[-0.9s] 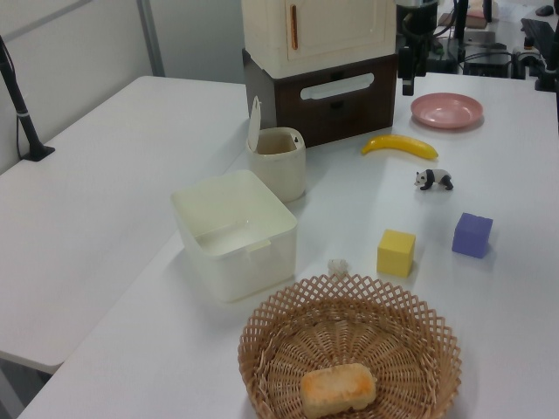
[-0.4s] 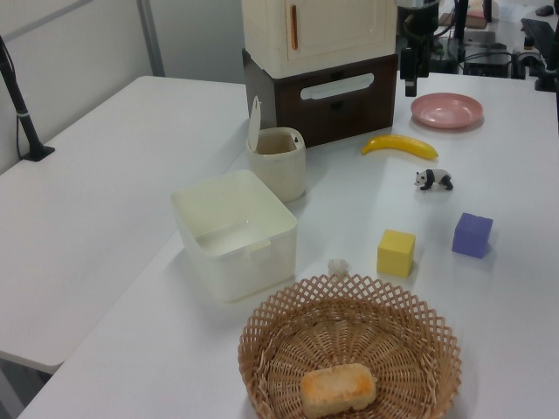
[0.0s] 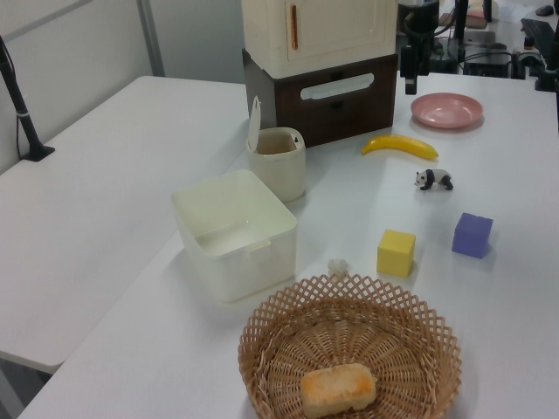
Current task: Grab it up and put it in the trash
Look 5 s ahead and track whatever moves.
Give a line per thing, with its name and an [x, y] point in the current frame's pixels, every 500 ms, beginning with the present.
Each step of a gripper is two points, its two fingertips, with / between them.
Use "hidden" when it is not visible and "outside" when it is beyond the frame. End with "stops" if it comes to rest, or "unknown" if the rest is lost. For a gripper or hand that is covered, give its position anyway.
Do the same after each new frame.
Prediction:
gripper: [424, 77]/[412, 94] [424, 76]/[412, 94] [422, 80]/[410, 98] [422, 78]/[412, 96] [391, 74]/[389, 95] [384, 74]/[382, 95] [376, 124]/[367, 141] [363, 196]/[349, 217] [353, 243]/[340, 264] [343, 258]/[332, 278] [342, 266]/[335, 279]

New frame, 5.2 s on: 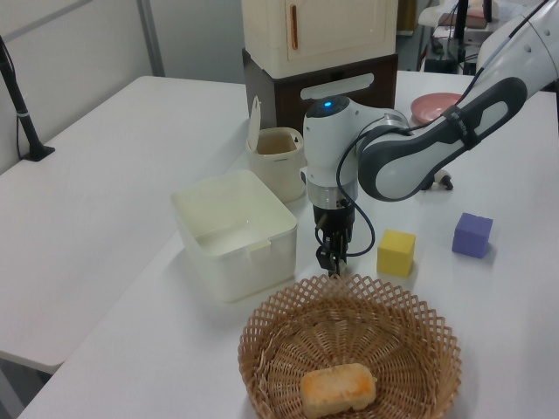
crumpled white paper ball: [338, 268] [331, 237] [323, 189] [312, 142] [292, 119] [285, 114] [286, 136] hidden hidden hidden hidden
gripper: [341, 266]/[335, 278] [330, 240]/[324, 250] [332, 188]/[326, 196] [317, 140]/[311, 147] [294, 118]/[287, 125] [288, 112]/[280, 119] [292, 108]/[279, 119] [294, 105]/[278, 119] [322, 105]/[301, 124] [378, 108]/[364, 129] [405, 87]/[393, 106]

